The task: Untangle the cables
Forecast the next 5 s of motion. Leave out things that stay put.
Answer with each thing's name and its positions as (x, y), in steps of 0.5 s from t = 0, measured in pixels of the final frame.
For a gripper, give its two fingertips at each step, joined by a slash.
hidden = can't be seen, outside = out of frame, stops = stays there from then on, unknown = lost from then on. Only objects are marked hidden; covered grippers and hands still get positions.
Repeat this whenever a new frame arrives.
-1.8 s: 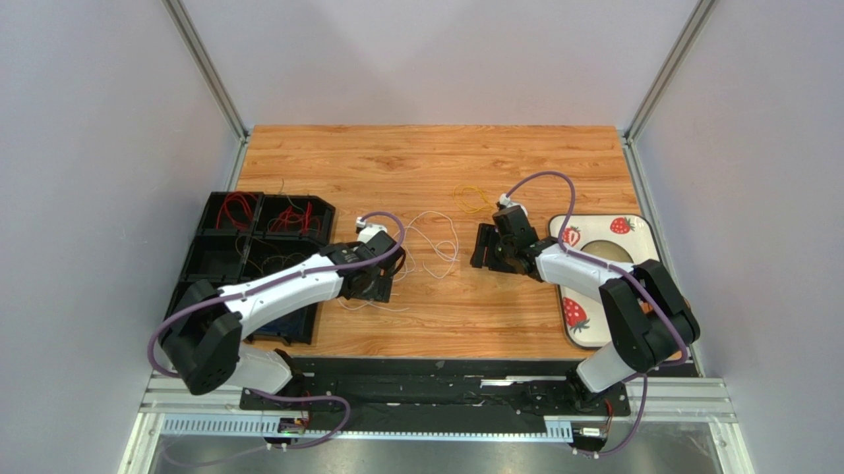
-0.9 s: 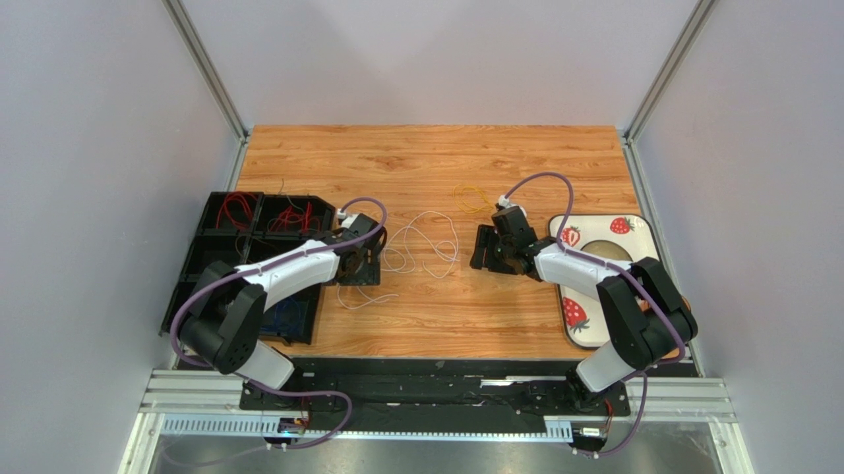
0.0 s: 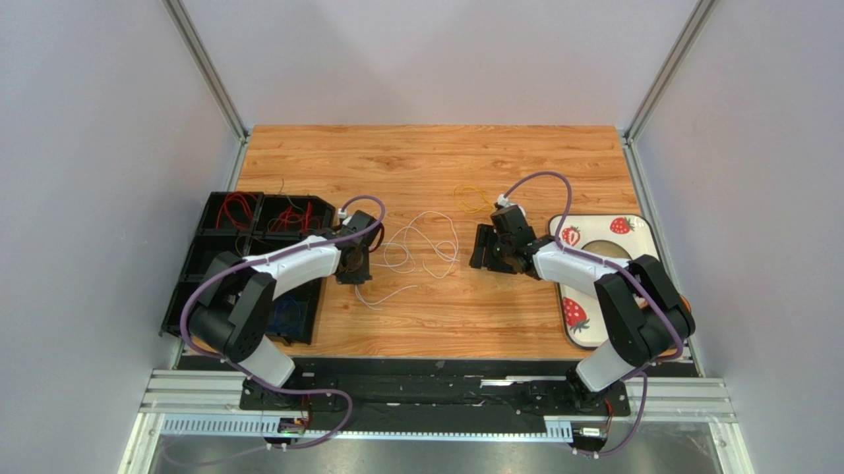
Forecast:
white cable: (382, 273) (385, 269) (354, 269) (307, 244) (278, 230) (269, 235) (273, 246) (279, 245) (285, 245) stops
robot's left gripper: (356, 281)/(356, 281) (354, 267)/(354, 267) (312, 246)/(312, 246) (271, 201)/(271, 201) (232, 171)/(232, 171) (216, 188)/(216, 188) (220, 227)/(220, 227) (231, 233)/(231, 233) (251, 230)/(251, 230) (240, 236)/(261, 228) (261, 206)/(275, 202)

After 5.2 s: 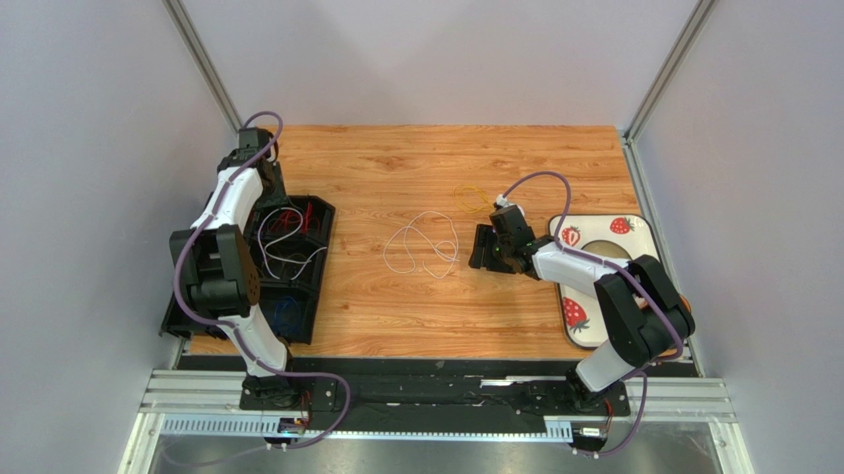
robot's left gripper: (263, 209)/(277, 206) (264, 217)/(277, 215) (266, 217)/(266, 217) (261, 224)/(261, 224) (262, 252)/(262, 252) (244, 253)/(271, 248) (260, 235)/(288, 229) (317, 259)/(342, 260) (284, 261)/(311, 262) stops
robot's right gripper: (471, 262)/(491, 265) (471, 262)/(491, 265) (471, 262)/(491, 265) (471, 262)/(491, 265) (471, 262)/(491, 265) (471, 262)/(491, 265) (471, 262)/(492, 265) (458, 243)/(485, 246) (437, 242)/(466, 238) (421, 244)/(447, 236) (424, 239)/(424, 239)

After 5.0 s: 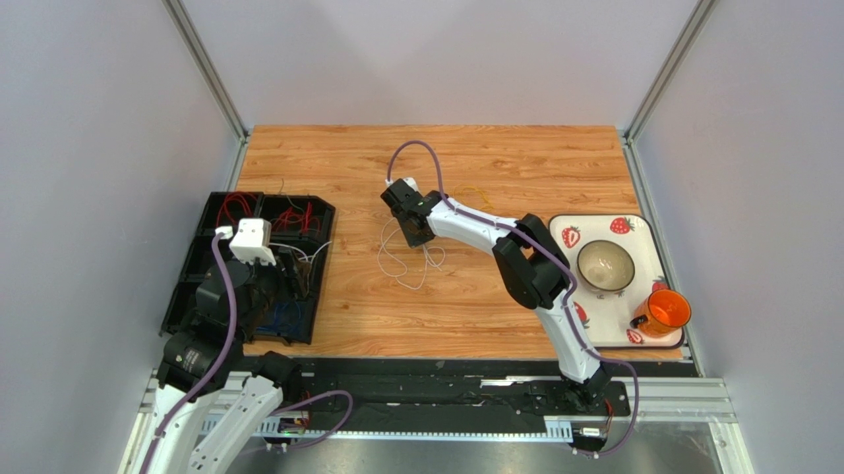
thin white looped cable: (411, 254) (414, 248) (415, 238) (423, 248) (424, 254) (417, 257) (374, 251) (291, 243) (224, 239) (180, 230) (175, 233)
robot's left gripper: (283, 261)/(309, 262) (300, 258)/(325, 256) (371, 238)/(387, 227) (408, 233)/(422, 221) (423, 222)/(437, 212) (434, 218)/(434, 218) (398, 212)/(398, 212) (284, 200)/(284, 200) (226, 204)/(226, 204) (189, 209)/(189, 209) (170, 203)/(170, 203)
robot's right gripper: (424, 239)/(424, 239) (424, 231)/(424, 231) (429, 221)/(429, 220) (435, 230)/(435, 230) (434, 231)/(434, 231) (430, 233)/(430, 233) (441, 243)/(467, 234) (447, 281)/(465, 276) (439, 287)/(457, 282) (434, 289)/(452, 283) (433, 289)/(450, 284)

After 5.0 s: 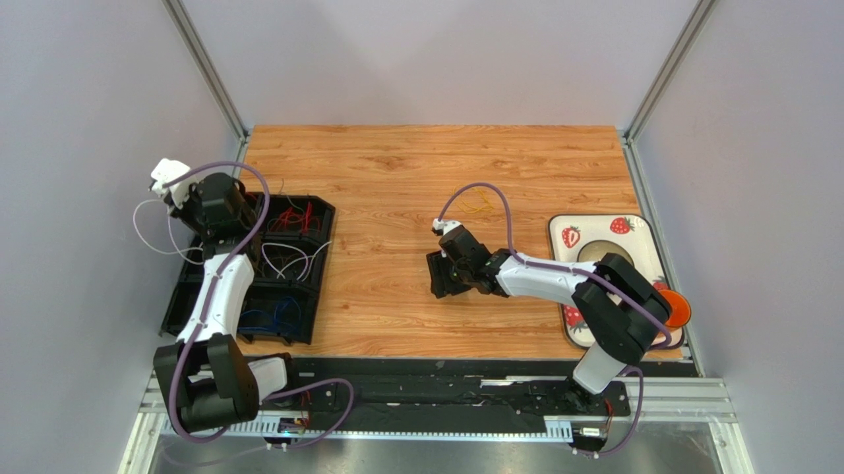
thin white looped cable: (174, 233) (193, 254) (205, 253) (215, 253) stops
robot's left gripper: (170, 206)/(170, 206) (189, 234)/(189, 234) (213, 233)/(213, 233) (212, 239)/(215, 232) (215, 218)/(220, 209) (244, 227)/(270, 204) (277, 252)/(306, 235) (284, 259)/(313, 246) stops
robot's right gripper: (433, 290)/(450, 284) (433, 290)/(449, 284) (433, 290)/(449, 284) (433, 290)/(449, 284) (432, 290)/(450, 284) (433, 290)/(450, 284) (432, 261)/(452, 255) (447, 194)/(471, 191) (464, 194)/(487, 191) (466, 189)/(487, 186) (476, 184)/(488, 183)

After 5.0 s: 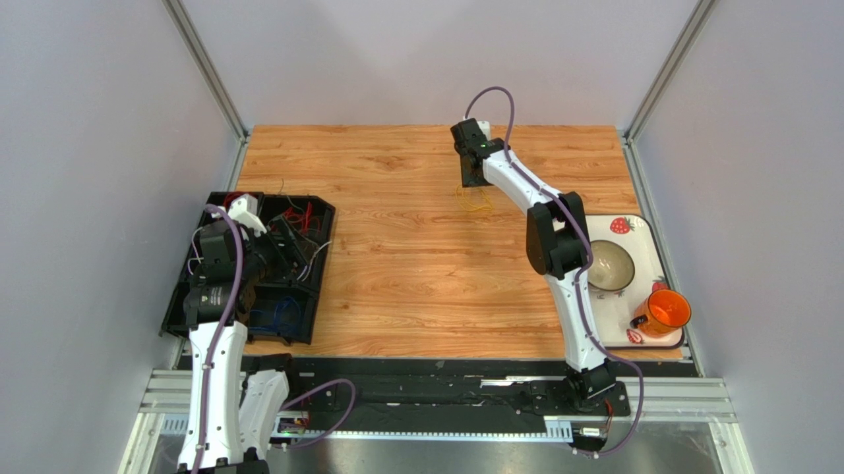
yellow cable: (473, 200) (473, 195) (457, 168) (440, 172) (432, 208) (436, 222) (436, 228) (431, 228) (405, 220) (320, 226) (270, 253)
robot's left gripper: (289, 259)/(316, 246) (289, 259)/(316, 246) (289, 259)/(315, 246) (317, 252)/(340, 248) (367, 241)/(389, 245) (391, 210)/(410, 216) (408, 206)/(423, 212) (420, 206)/(420, 206) (393, 200)/(393, 200) (299, 210)/(299, 210) (230, 222)/(230, 222)
robot's right gripper: (476, 185)/(488, 183) (477, 190)/(478, 190) (474, 111)/(474, 111) (443, 198)/(443, 198) (443, 196)/(443, 196) (447, 205)/(448, 205) (444, 211)/(444, 211) (444, 212)/(444, 212) (447, 211)/(468, 211) (453, 229)/(472, 229) (451, 236)/(468, 237)

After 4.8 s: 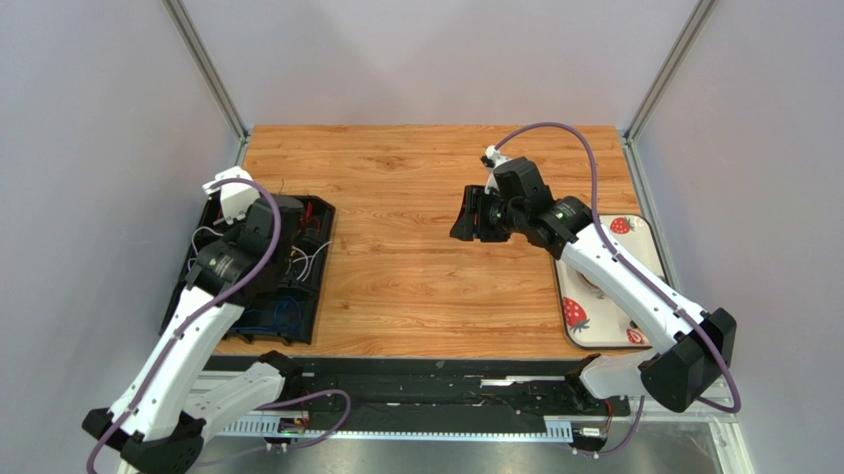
yellow cable: (270, 253) hidden (177, 280) (179, 291) (183, 297) hidden hidden hidden (207, 309) hidden hidden
robot's left gripper: (249, 230)/(249, 230) (200, 232)/(200, 232) (157, 269)/(157, 269) (163, 282)/(163, 282) (163, 291)/(162, 276) (163, 301)/(163, 271) (214, 287)/(239, 261) (255, 245)/(283, 232) (338, 237)/(356, 240) (332, 254)/(353, 260) (329, 255)/(350, 259)
robot's right gripper: (452, 233)/(470, 233) (451, 239)/(467, 240) (445, 249)/(461, 249) (445, 258)/(461, 258) (446, 262)/(462, 262) (445, 262)/(461, 262) (444, 265)/(460, 264) (445, 271)/(461, 270) (441, 274)/(462, 271) (464, 253)/(490, 252) (449, 257)/(472, 254)

